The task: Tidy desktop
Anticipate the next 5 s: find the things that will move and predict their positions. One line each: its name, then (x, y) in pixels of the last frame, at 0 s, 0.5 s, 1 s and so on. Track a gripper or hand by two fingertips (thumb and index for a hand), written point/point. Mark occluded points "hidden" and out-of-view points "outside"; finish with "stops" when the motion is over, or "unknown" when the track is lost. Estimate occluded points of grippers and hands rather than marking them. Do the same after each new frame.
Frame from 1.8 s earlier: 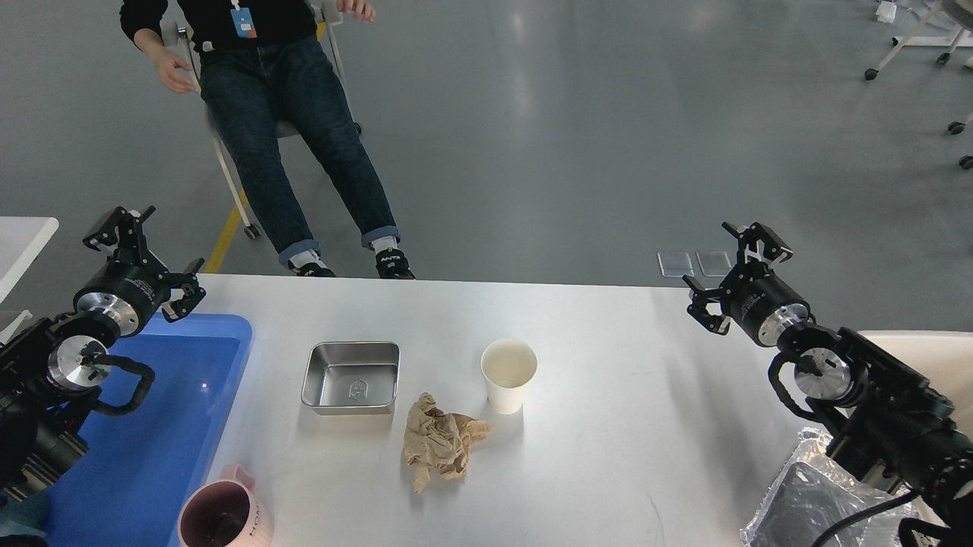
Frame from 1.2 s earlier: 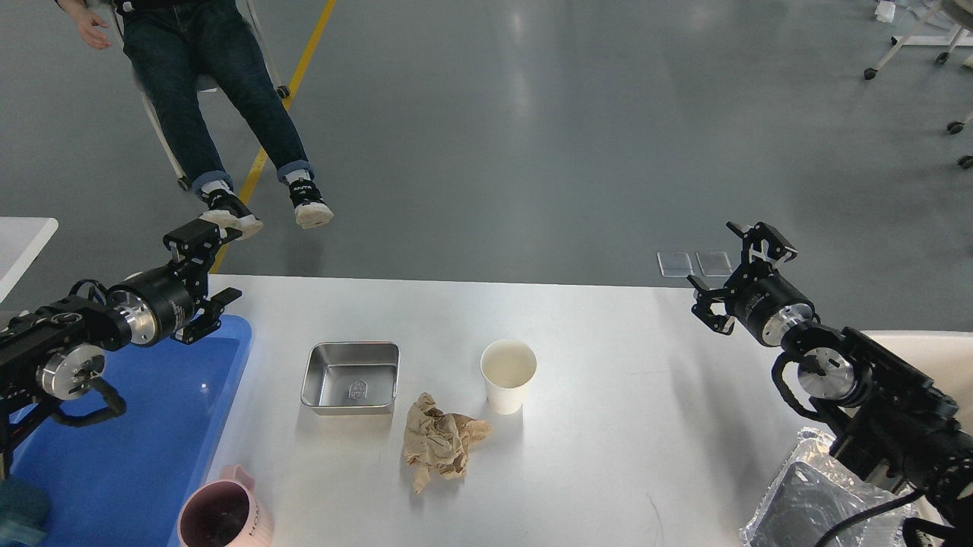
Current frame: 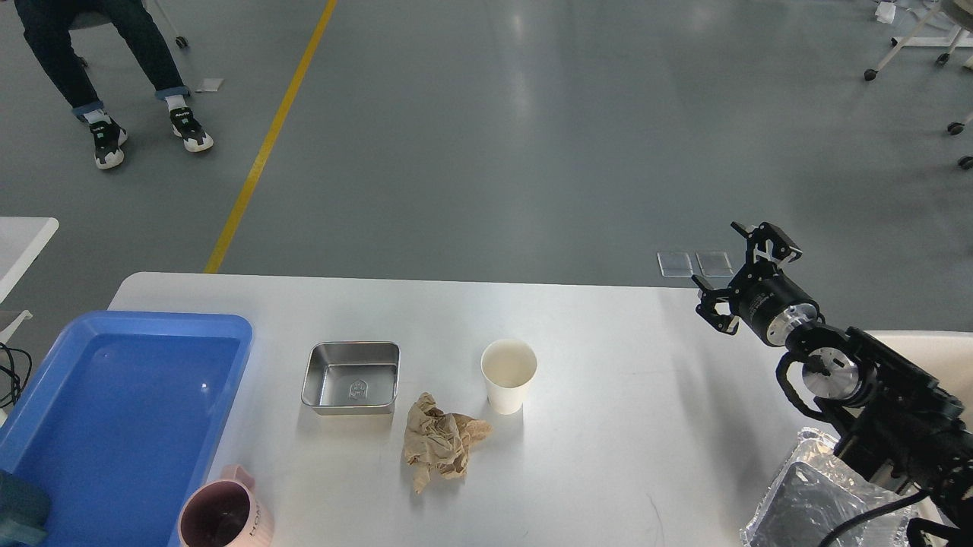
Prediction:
human hand on the left: outside outside outside outside outside outside outside outside (85, 12)/(92, 24) (56, 32)/(64, 44) (26, 44)/(33, 56)
human hand on the right: outside outside outside outside outside outside outside outside (85, 9)/(89, 23) (51, 24)/(54, 39) (15, 47)/(17, 64)
robot's left gripper: outside outside (47, 420)/outside (132, 448)/(67, 484) (156, 458)/(91, 488) (185, 467)/(121, 494) (210, 476)/(148, 500) (211, 494)/(148, 516) (228, 499)/(172, 516) (224, 512)/(190, 521) (214, 513)/(199, 516)
robot's right gripper: (730, 221)/(694, 269) (744, 219)/(707, 267) (759, 219)/(722, 268) (766, 221)/(729, 270) (771, 222)/(734, 271) (777, 224)/(740, 273) (777, 226)/(740, 275) (777, 227)/(739, 275) (778, 230)/(741, 279) stops

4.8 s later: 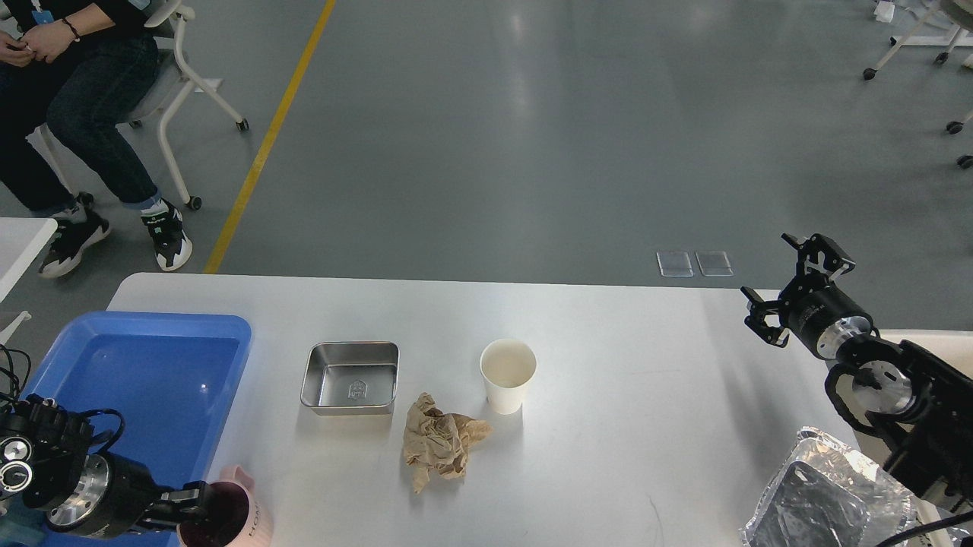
pink mug: (225, 514) (229, 512) (194, 450) (148, 362) (94, 291) (29, 277) hidden (18, 443) (89, 486) (123, 506) (122, 506)
human hand on the right: (23, 38)/(26, 53) (0, 65)/(0, 83) outside outside outside outside outside outside outside outside outside
robot's left gripper: (219, 513)/(196, 518) (199, 517)/(198, 517) (199, 498)/(199, 498) (173, 393)/(173, 393) (69, 286)/(69, 286) outside outside outside (53, 501)/(53, 501) (85, 525)/(85, 525) (101, 489)/(44, 520)

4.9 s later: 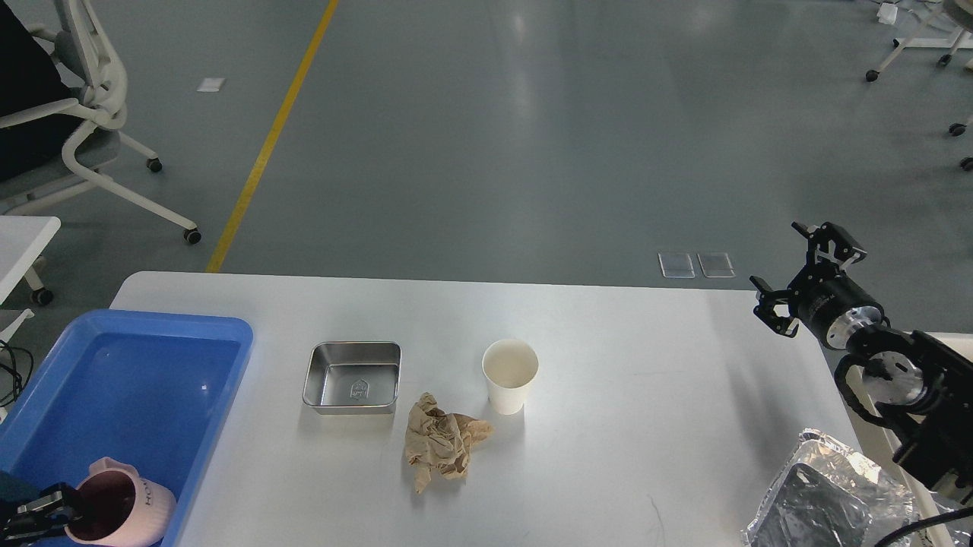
robot's left gripper: (97, 506)/(45, 534) (117, 448)/(56, 485) (137, 353)/(90, 394) (179, 246)/(159, 290) (133, 302)/(110, 350) outside outside (157, 312)/(107, 345) (255, 328)/(205, 356) (304, 345)/(252, 366) (333, 359)/(282, 378)
robot's right gripper: (793, 221)/(755, 270) (795, 220)/(757, 269) (795, 220)/(757, 269) (794, 219)/(756, 268) (800, 219)/(761, 268) (802, 216)/(763, 265) (803, 219)/(765, 269) (810, 221)/(772, 271) (811, 225)/(773, 275) (815, 227)/(777, 277) (824, 231)/(786, 281)

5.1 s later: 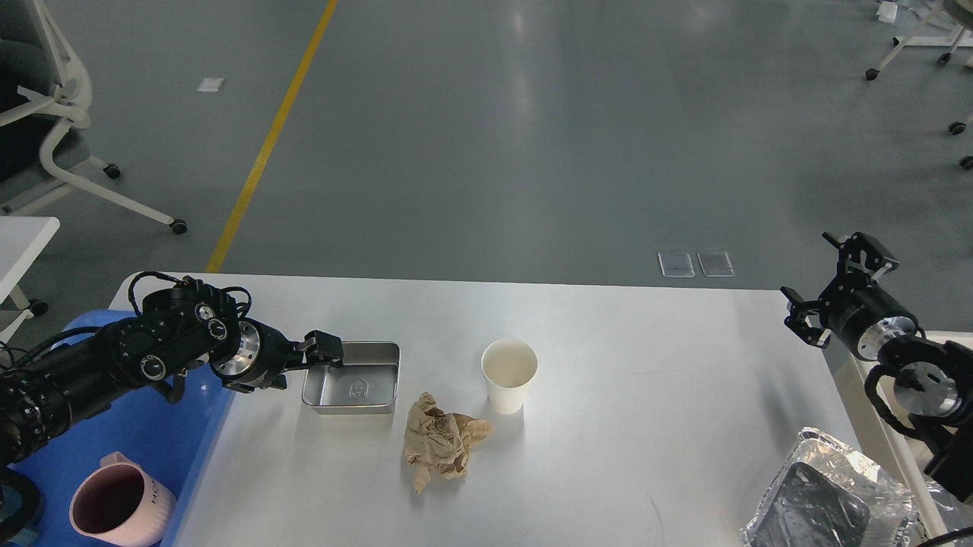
rectangular steel container: (351, 377) (351, 377) (353, 371) (239, 366) (122, 361) hidden hidden (12, 321) (70, 361) (103, 370) (136, 379)
robot's left gripper: (334, 357)/(283, 377) (312, 377)/(297, 382) (313, 376)/(313, 376) (304, 379)/(304, 379) (210, 382)/(210, 382) outside outside outside (25, 390)/(25, 390) (64, 396)/(64, 396) (92, 405)/(92, 405)

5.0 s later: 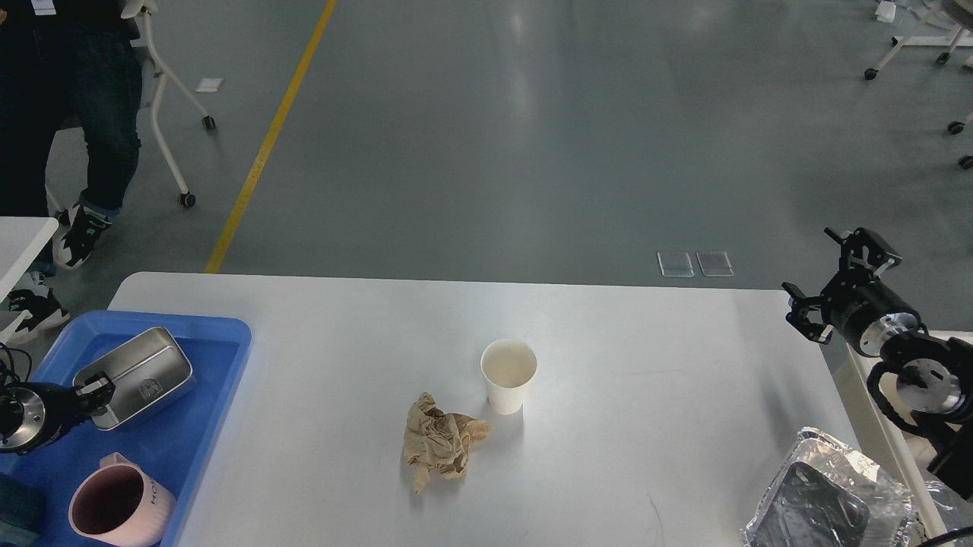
robot's left gripper: (92, 405)/(92, 405) (102, 393)/(68, 418) (53, 299)/(9, 351) (122, 87)/(145, 155) (218, 174)/(276, 213) (245, 209)/(305, 237) (232, 225)/(293, 250) (230, 226)/(290, 254) (223, 236)/(282, 266) (226, 237)/(284, 268) (230, 240)/(287, 272)
robot's right gripper: (826, 226)/(787, 276) (825, 227)/(786, 276) (828, 224)/(789, 274) (830, 219)/(790, 269) (836, 213)/(796, 263) (830, 207)/(789, 257) (751, 195)/(723, 249) (845, 209)/(864, 257) outside outside (964, 378)/outside

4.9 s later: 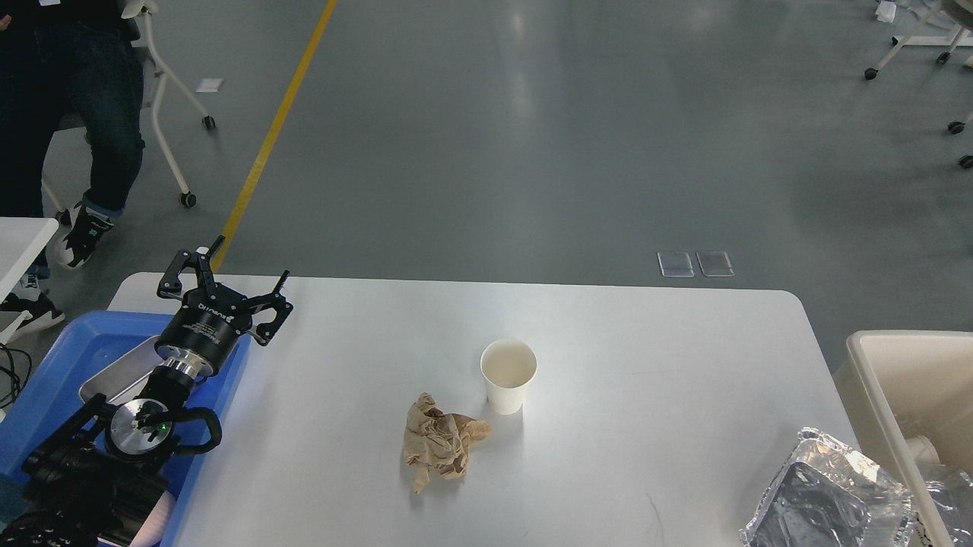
aluminium foil tray: (827, 506) (827, 506) (827, 506) (827, 506) (827, 506) (827, 506) (827, 506) (823, 500) (820, 497) (799, 449) (779, 379)
robot's left gripper: (230, 240)/(287, 271) (223, 246)/(280, 278) (222, 255)/(279, 287) (222, 262)/(278, 293) (220, 280)/(276, 311) (218, 296)/(273, 326) (217, 302)/(273, 332) (217, 302)/(273, 332) (212, 301)/(267, 331) (207, 300)/(263, 331) (201, 297)/(257, 328)
robot's right gripper: outside (903, 416)/(962, 382) (834, 449)/(883, 419) (831, 468)/(879, 439) (830, 477)/(878, 449) (821, 479)/(868, 452) (828, 474)/(847, 463) (853, 482)/(853, 482) (859, 491)/(859, 491) (842, 466)/(842, 466) (810, 406)/(810, 406)

